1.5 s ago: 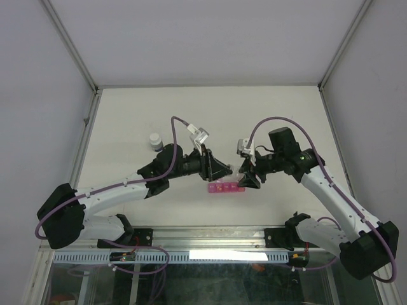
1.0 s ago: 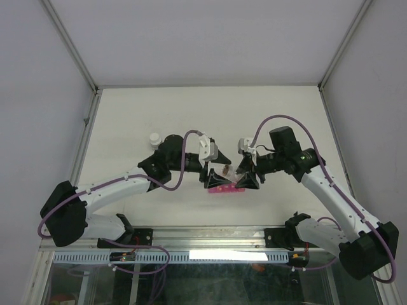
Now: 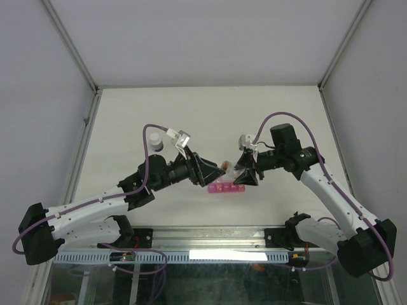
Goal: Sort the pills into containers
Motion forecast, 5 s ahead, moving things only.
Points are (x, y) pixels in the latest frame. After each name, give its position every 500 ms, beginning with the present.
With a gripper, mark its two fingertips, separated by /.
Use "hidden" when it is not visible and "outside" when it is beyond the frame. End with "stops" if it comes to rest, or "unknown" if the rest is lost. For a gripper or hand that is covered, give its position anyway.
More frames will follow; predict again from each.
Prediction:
robot's left gripper: (216, 164)/(224, 169) (222, 163)/(229, 166) (226, 165)/(231, 168) (227, 167)/(227, 177) (222, 158)/(222, 185) (213, 159)/(217, 176) (210, 161)/(214, 167) (214, 161)/(221, 162) (215, 162)/(224, 163) (219, 162)/(227, 164) (224, 164)/(230, 166)

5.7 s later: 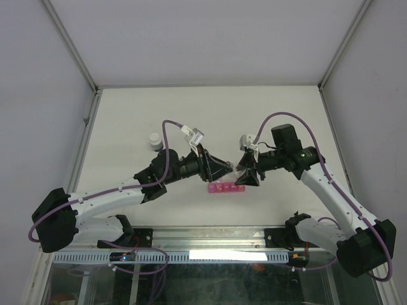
robot's left gripper: (228, 165)/(233, 169) (229, 161)/(230, 174) (211, 157)/(217, 179) (215, 157)/(224, 165) (223, 160)/(232, 165) (227, 162)/(233, 166) (224, 156)/(228, 180) (215, 153)/(222, 168) (226, 157)/(234, 164) (224, 160)/(233, 166) (229, 164)/(233, 171)

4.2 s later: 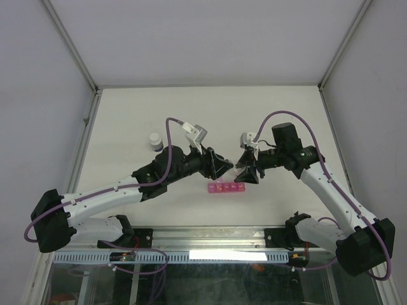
clear pill bottle with orange top: (233, 168) (233, 168) (233, 168) (233, 168) (233, 167) (234, 167) (234, 167) (234, 167) (227, 162) (191, 132) (184, 125)
robot's left gripper: (223, 158)/(233, 164) (227, 164)/(232, 167) (222, 156)/(232, 177) (213, 157)/(223, 166) (224, 158)/(233, 165) (229, 161)/(234, 166) (230, 161)/(235, 166) (230, 164)/(234, 169) (219, 157)/(224, 161) (185, 127)/(193, 128) (174, 123)/(191, 126)
robot's right gripper: (234, 179)/(234, 168) (234, 179)/(234, 168) (234, 181)/(234, 169) (234, 180)/(234, 168) (234, 180)/(234, 168) (234, 180)/(234, 168) (235, 180)/(235, 168) (235, 180)/(234, 168) (233, 179)/(235, 158) (234, 171)/(240, 151) (234, 170)/(240, 150)

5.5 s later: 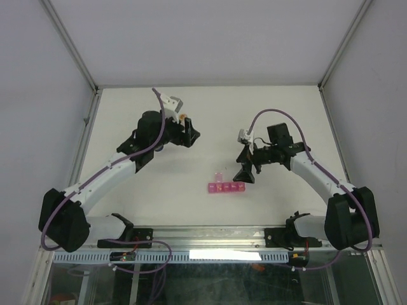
robot's left gripper: (185, 128)/(199, 134) (201, 163)/(205, 164) (207, 169)/(211, 170) (211, 170)/(214, 170) (216, 174)/(217, 175) (220, 178)/(221, 178) (217, 183)/(217, 184) (216, 183)/(217, 183) (215, 185)/(216, 186) (206, 183)/(207, 184) (206, 196)/(206, 196)
robot's right gripper: (233, 179)/(236, 161) (237, 202)/(231, 181) (232, 195)/(229, 181) (231, 192)/(228, 183) (229, 191)/(227, 182) stops

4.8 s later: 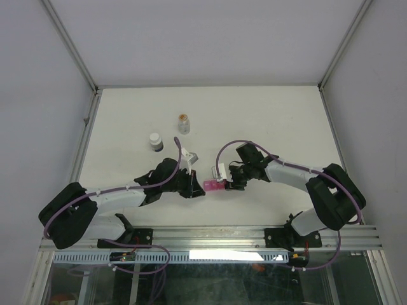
robot's left gripper: (205, 193)/(205, 193) (208, 193)/(208, 193) (204, 181)/(205, 182) (201, 186)/(206, 187) (204, 192)/(208, 193) (205, 189)/(210, 190) (205, 177)/(210, 178) (204, 173)/(209, 173) (191, 154)/(203, 161) (149, 142)/(168, 139) (146, 144)/(165, 141)
robot's right gripper: (227, 189)/(225, 180) (226, 189)/(224, 180) (226, 189)/(224, 179) (226, 189)/(224, 179) (226, 189)/(224, 179) (226, 189)/(224, 179) (226, 188)/(224, 179) (226, 188)/(224, 179) (229, 192)/(226, 173) (226, 175)/(224, 154) (227, 181)/(227, 162)

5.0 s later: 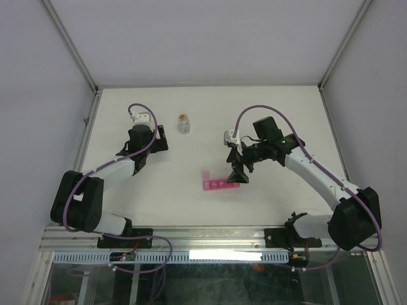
white pill bottle with dark band: (156, 142) hidden (208, 154) (223, 158) (227, 159) (230, 161) (234, 168) (232, 175) stops
robot's left gripper: (147, 143)/(165, 140) (155, 139)/(164, 138) (196, 145)/(203, 148) (223, 155)/(229, 160) (226, 155)/(232, 159) (226, 154)/(235, 159) (208, 149)/(217, 172) (219, 158)/(222, 183) (224, 166)/(224, 183) (225, 170)/(225, 182) (225, 171)/(225, 181)
robot's right gripper: (227, 181)/(226, 162) (227, 180)/(227, 161) (227, 179)/(227, 158) (223, 169)/(227, 148) (222, 169)/(225, 152) (222, 169)/(224, 157) (227, 177)/(226, 165) (230, 185)/(228, 172) stops

